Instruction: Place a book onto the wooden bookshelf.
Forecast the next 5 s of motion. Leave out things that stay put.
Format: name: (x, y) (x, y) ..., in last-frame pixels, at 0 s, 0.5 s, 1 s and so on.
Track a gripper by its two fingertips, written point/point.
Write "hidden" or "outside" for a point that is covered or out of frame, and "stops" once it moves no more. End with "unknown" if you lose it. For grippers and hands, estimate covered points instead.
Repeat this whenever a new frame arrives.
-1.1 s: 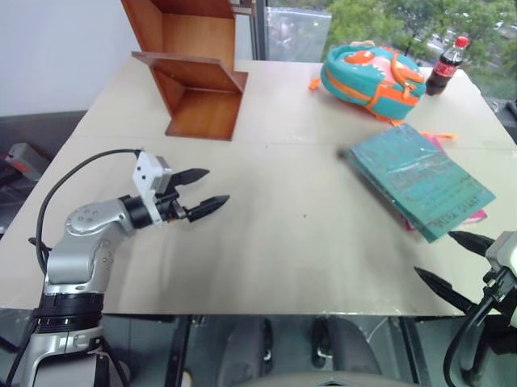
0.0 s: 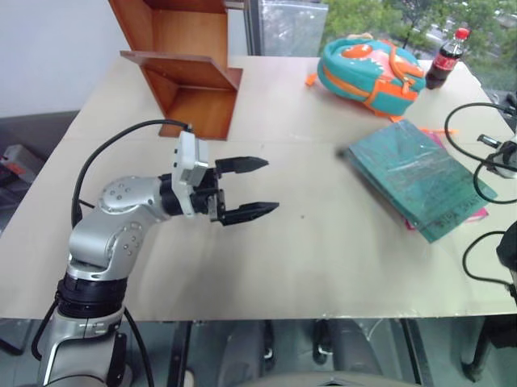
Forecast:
teal plastic-wrapped book: (418, 178) (402, 176) (383, 176) (373, 179) (364, 182) (356, 185) (355, 185) (346, 175) (343, 170) stops
pink book: (424, 179) (409, 177) (391, 176) (384, 177) (378, 178) (373, 179) (373, 180) (374, 180) stops
left gripper: (269, 163)/(279, 204) (268, 164)/(280, 205) (266, 164)/(279, 204) (267, 166)/(281, 206) (268, 167)/(282, 207) (269, 170)/(282, 210) (267, 176)/(278, 216) (264, 181)/(276, 218) (263, 190)/(280, 211) (287, 187)/(301, 189) (318, 176)/(325, 168)
right gripper: (464, 170)/(461, 177) (437, 167)/(435, 174) (418, 166)/(416, 173) (429, 167)/(428, 173) (440, 168)/(441, 174) (441, 181)/(442, 185) (398, 237)/(400, 241) (380, 226)/(383, 232) (390, 199)/(373, 225) (395, 183)/(363, 223) (392, 176)/(359, 216)

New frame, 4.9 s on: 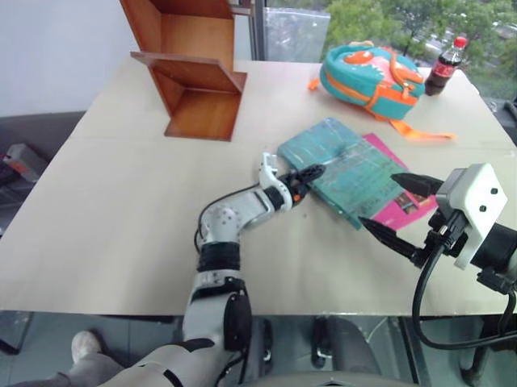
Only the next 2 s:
teal plastic-wrapped book: (346, 171) (346, 169) (308, 126) (253, 36) (189, 28)
left gripper: (318, 177)/(326, 168) (317, 174)/(321, 169) (284, 138)/(287, 135) (236, 46)/(236, 35) (195, 35)/(195, 22)
right gripper: (390, 176)/(358, 217) (397, 175)/(363, 213) (389, 160)/(355, 198) (393, 127)/(354, 167) (400, 80)/(355, 130)

